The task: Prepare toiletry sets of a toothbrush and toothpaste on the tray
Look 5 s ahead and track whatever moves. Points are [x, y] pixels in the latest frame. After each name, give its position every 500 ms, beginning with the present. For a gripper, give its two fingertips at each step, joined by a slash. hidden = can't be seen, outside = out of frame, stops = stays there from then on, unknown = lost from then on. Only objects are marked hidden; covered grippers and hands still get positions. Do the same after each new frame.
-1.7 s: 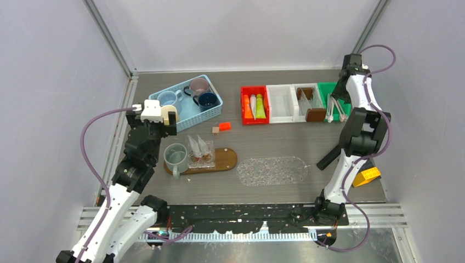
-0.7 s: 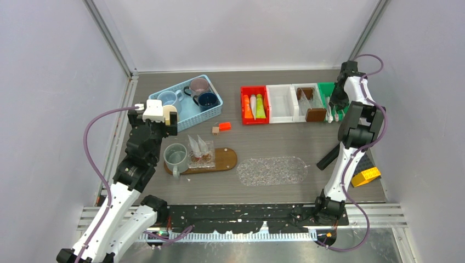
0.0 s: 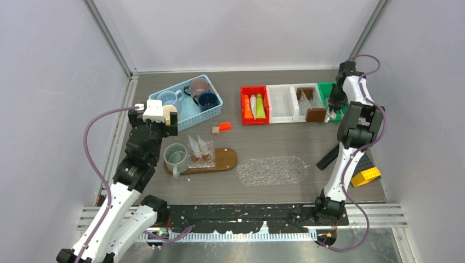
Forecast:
pink toothbrush: [331, 108] [324, 96] [294, 86] [258, 95] [242, 108] [231, 119] [228, 121] [221, 121] [209, 117] stops
robot's left gripper: [146, 113]/[172, 114] [145, 113]/[172, 114] [155, 111]/[181, 114] [179, 100]/[201, 101] [212, 101]/[230, 99] [212, 99]/[224, 95] [219, 100]/[220, 100] [208, 101]/[209, 100] [193, 98]/[193, 96] [195, 97]/[195, 96] [197, 98]/[197, 96]
robot's right gripper: [332, 111]/[334, 111] [335, 96]/[337, 97] [290, 88]/[292, 88] [257, 104]/[258, 104] [234, 122]/[236, 121] [232, 125]/[233, 124] [229, 129]/[230, 128] [227, 129]/[237, 122] [229, 145]/[238, 131] [225, 139]/[230, 126] [224, 133]/[227, 126]

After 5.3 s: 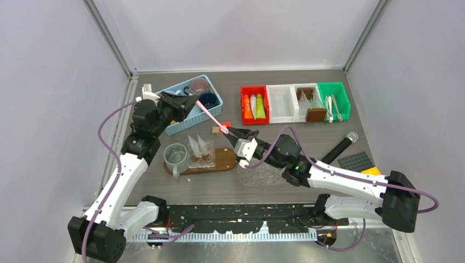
pink toothbrush: [213, 118] [213, 120] [215, 137] [213, 148] [206, 155] [204, 159] [203, 161] [203, 158] stops
robot's left gripper: [197, 99]/[197, 97] [190, 111]/[195, 98] [140, 110]/[161, 100] [126, 123]/[152, 115] [124, 128]/[150, 120] stops
robot's right gripper: [225, 131]/[226, 128] [229, 134]/[230, 130] [231, 136]/[232, 132] [225, 157]/[226, 153] [223, 162]/[224, 158] [220, 165]/[221, 161] [219, 165]/[219, 161] stops

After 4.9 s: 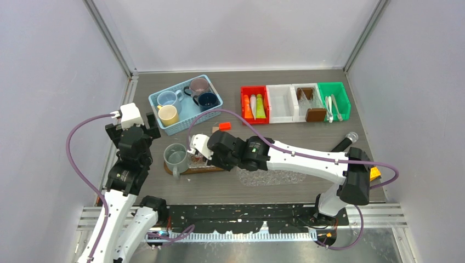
robot's right gripper: [218, 161]/[219, 158] [219, 167]/[223, 154] [229, 146]/[237, 130] [276, 102]/[293, 96] [330, 87]/[346, 93] [339, 103]/[351, 110] [336, 103]/[346, 107] [332, 107]/[338, 109] stops

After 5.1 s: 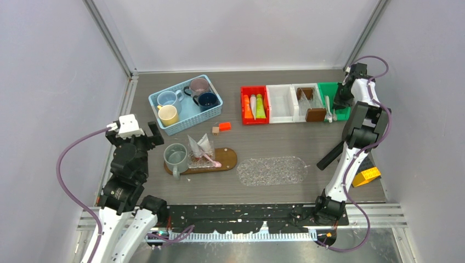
beige toothbrush: [335, 108] [338, 98] [335, 83] [306, 71] [285, 78] [273, 85] [269, 89] [268, 91] [263, 92] [222, 102] [185, 135]
robot's left gripper: [128, 128]/[155, 123] [129, 128]/[155, 122] [133, 126]/[159, 122] [152, 117]/[177, 117] [183, 109]/[205, 114] [223, 103]/[245, 114] [247, 102]/[264, 112] [256, 107]/[264, 112] [252, 110]/[255, 111] [213, 117]/[217, 119] [175, 152]/[179, 154]
robot's right gripper: [334, 109]/[334, 109] [340, 96]/[340, 96] [335, 85]/[335, 85] [305, 73]/[305, 73] [281, 83]/[281, 84] [270, 88]/[270, 89] [268, 92]/[268, 92] [265, 97]/[265, 97] [259, 92]/[265, 99] [262, 92]/[274, 98] [267, 92]/[281, 97]

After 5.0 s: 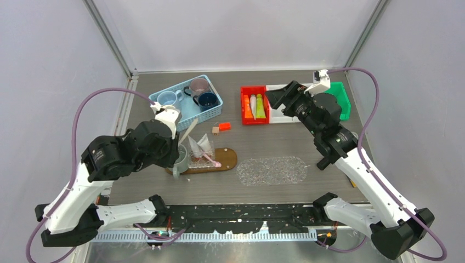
beige toothbrush: [184, 136] [186, 146] [190, 153] [205, 149] [228, 141] [228, 142] [229, 143] [229, 144] [231, 146] [228, 149] [209, 160]
robot's left gripper: [174, 153]/[179, 154] [177, 162]/[181, 163] [179, 168]/[183, 170] [191, 163]/[195, 165] [215, 149]/[218, 151] [221, 148]/[224, 151] [224, 148]/[227, 151] [226, 148]/[229, 151] [224, 147]/[229, 151] [195, 107]/[215, 111] [156, 113]/[177, 110]
robot's right gripper: [267, 93]/[281, 97] [266, 95]/[280, 100] [260, 100]/[273, 103] [239, 120]/[246, 116] [249, 137]/[253, 123] [247, 144]/[248, 133] [246, 139]/[246, 131] [236, 147]/[236, 139] [232, 143]/[232, 142] [228, 148]/[228, 147] [200, 165]/[200, 163]

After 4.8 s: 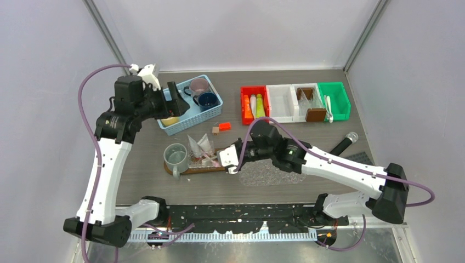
beige toothbrush: [217, 158] [198, 163] [183, 168] [183, 166] [183, 164] [184, 164] [186, 164] [188, 164] [191, 164] stops
robot's left gripper: [169, 107]/[189, 105] [136, 126]/[159, 121] [131, 136]/[153, 129] stops
robot's right gripper: [215, 157]/[214, 155] [186, 171]/[185, 170] [176, 172]/[175, 171] [175, 166]/[175, 164] [175, 164]/[175, 162] [177, 165]/[177, 164] [179, 166]/[178, 164] [179, 166]/[178, 162] [180, 166]/[179, 163] stops

